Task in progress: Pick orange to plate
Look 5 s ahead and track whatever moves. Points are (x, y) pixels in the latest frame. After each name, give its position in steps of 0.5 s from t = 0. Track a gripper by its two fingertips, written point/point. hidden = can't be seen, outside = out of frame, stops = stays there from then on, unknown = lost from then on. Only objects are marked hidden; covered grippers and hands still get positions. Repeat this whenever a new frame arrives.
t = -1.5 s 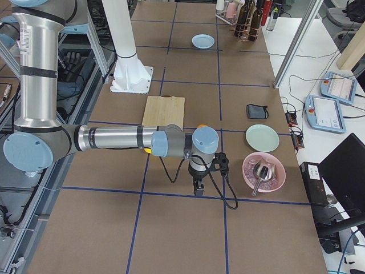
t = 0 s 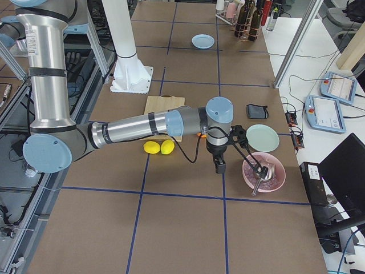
light blue plate: (203, 41) (203, 41) (203, 41) (203, 41) (203, 41) (203, 41) (205, 44) (210, 50) (215, 56) (209, 73) (207, 79)
robot's left gripper: outside outside (210, 6)/(206, 10) (206, 19)/(204, 23) (202, 32)/(202, 35) (201, 36)/(202, 39) (202, 38)/(202, 38) (204, 39)/(204, 40) (212, 51)/(212, 51) (206, 70)/(206, 70) (204, 73)/(204, 73)

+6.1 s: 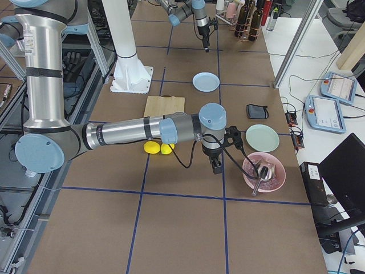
orange: hidden hidden (202, 131) (202, 131) (202, 131) (202, 131) (202, 131) (203, 131) (203, 132) (206, 111) (209, 90)
robot's left gripper: (208, 46)/(206, 52) (217, 14)/(214, 21) outside outside stops
robot's right gripper: (209, 152)/(215, 170) (210, 141)/(217, 159) (210, 137)/(218, 154) (210, 133)/(218, 149) (207, 123)/(212, 136) (201, 123)/(205, 135) (202, 124)/(206, 135) (203, 126)/(207, 137) (203, 128)/(206, 138) (206, 116)/(209, 125) (210, 86)/(211, 93)

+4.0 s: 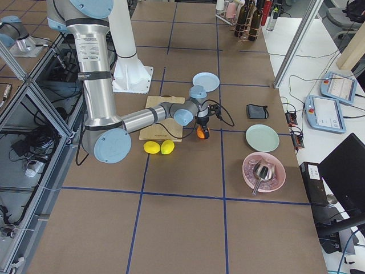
orange: (203, 132) (206, 111) (209, 90) (210, 80) (208, 80) stops
robot's right gripper: (203, 128)/(206, 139) (206, 117)/(209, 125) (210, 86)/(211, 94) (209, 78)/(210, 84) (207, 79)/(207, 86) (211, 75)/(212, 83) (223, 76)/(227, 85) (234, 104)/(243, 115) (227, 142)/(238, 157) (205, 175)/(211, 194) (198, 181)/(202, 202)

